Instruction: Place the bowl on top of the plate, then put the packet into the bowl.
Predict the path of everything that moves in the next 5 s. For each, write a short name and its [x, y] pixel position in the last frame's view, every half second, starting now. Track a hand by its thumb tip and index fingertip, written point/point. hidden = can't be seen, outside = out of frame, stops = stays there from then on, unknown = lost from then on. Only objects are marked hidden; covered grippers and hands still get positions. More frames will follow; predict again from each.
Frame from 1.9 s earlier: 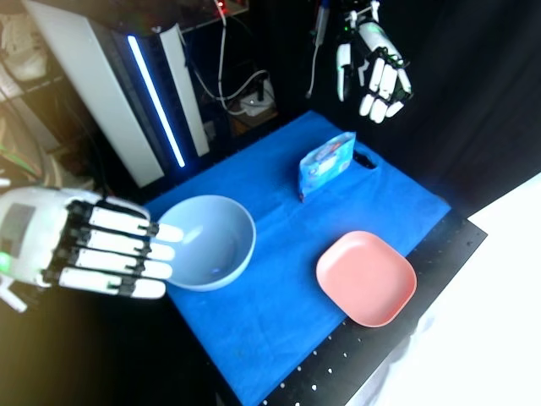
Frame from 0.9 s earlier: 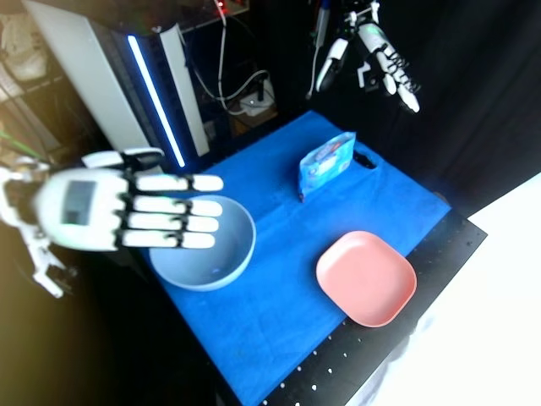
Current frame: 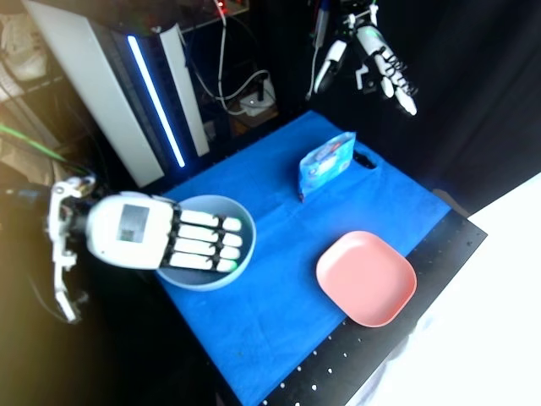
light blue bowl: [203, 243] [208, 246] [213, 249] [205, 261] [223, 261] [262, 250] [325, 224] [369, 235] [369, 253] [396, 262] [393, 257]
left robot hand: [181, 208]/[240, 225] [187, 214]/[233, 226] [192, 220]/[226, 226] [199, 226]/[226, 235] [215, 212]/[244, 223] [253, 198]/[283, 213] [320, 191]/[343, 214] [347, 206]/[363, 222] [352, 219]/[368, 230] [363, 216]/[391, 227] [342, 202]/[389, 218]
right robot hand: [316, 92]/[414, 114] [316, 91]/[413, 115] [315, 90]/[412, 116] [315, 90]/[410, 117] [316, 90]/[409, 119] [315, 89]/[408, 120] [314, 89]/[408, 121] [311, 90]/[408, 126] stops

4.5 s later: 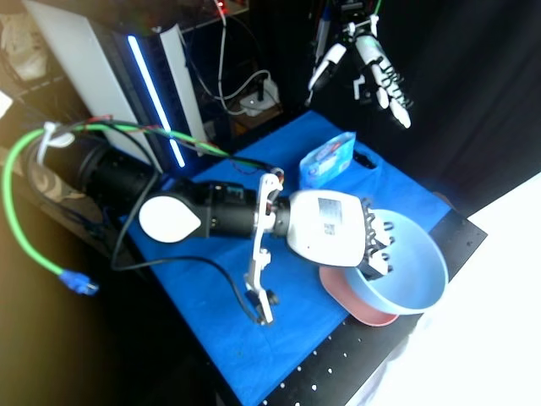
light blue bowl: [396, 262] [393, 257] [391, 252] [389, 248] [389, 248] [389, 248] [389, 248] [389, 248] [389, 249] [391, 253] [392, 257]
pink square plate: [368, 278] [372, 274] [376, 270] [380, 266] stops
blue packet: [326, 165] [326, 165] [326, 165] [326, 165] [326, 165] [324, 163] [329, 149] [361, 129] [399, 186] [388, 216] [380, 240]
left robot hand: [363, 216]/[391, 227] [342, 202]/[389, 218] [322, 189]/[387, 209] [295, 175]/[372, 196] [243, 155]/[309, 167] [224, 157]/[280, 176] [213, 163]/[262, 185] [213, 166]/[261, 189] [215, 171]/[262, 193] [218, 174]/[264, 195] [215, 176]/[257, 197]
right robot hand: [309, 90]/[407, 127] [310, 90]/[407, 127] [310, 90]/[406, 128] [311, 95]/[405, 132] [314, 115]/[407, 147] [320, 132]/[365, 161] [330, 127]/[346, 155] [361, 100]/[372, 139] [389, 161]/[415, 202] [373, 177]/[426, 221] [355, 181]/[433, 226]

